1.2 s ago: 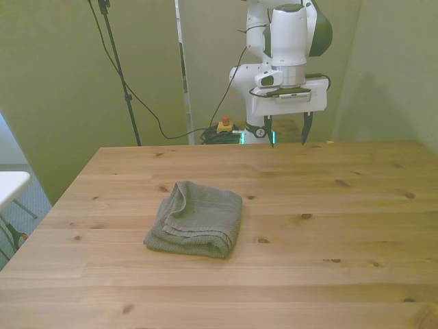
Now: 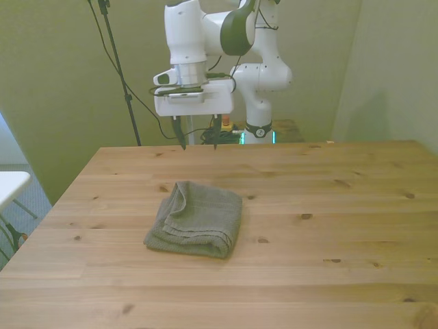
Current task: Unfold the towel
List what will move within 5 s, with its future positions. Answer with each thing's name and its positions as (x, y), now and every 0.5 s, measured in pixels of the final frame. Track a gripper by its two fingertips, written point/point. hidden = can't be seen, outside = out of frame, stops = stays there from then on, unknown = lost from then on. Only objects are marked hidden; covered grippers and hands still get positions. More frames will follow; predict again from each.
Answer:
gripper: (187, 146)/(215, 146) (150, 151)/(176, 149) (143, 163)/(165, 157) (146, 178)/(167, 169) (169, 191)/(191, 179) (171, 197)/(194, 187) (172, 197)/(191, 189) (177, 195)/(186, 192) (181, 191)/(181, 191) (182, 187)/(182, 187) (203, 190)/(203, 190)

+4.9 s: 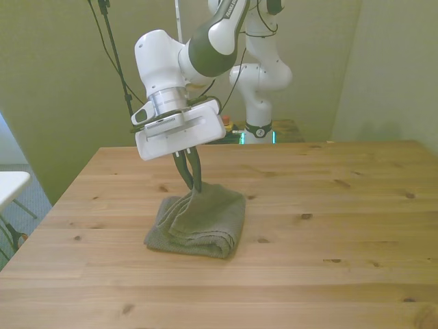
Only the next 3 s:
grey towel: (198, 221) (205, 225) (230, 226) (250, 221) (257, 218) stops
gripper: (198, 189)/(198, 189) (245, 187)/(245, 187) (294, 191)/(294, 191) (313, 186)/(313, 186) (315, 178)/(315, 178) (312, 179)/(315, 178) (288, 171)/(305, 171)

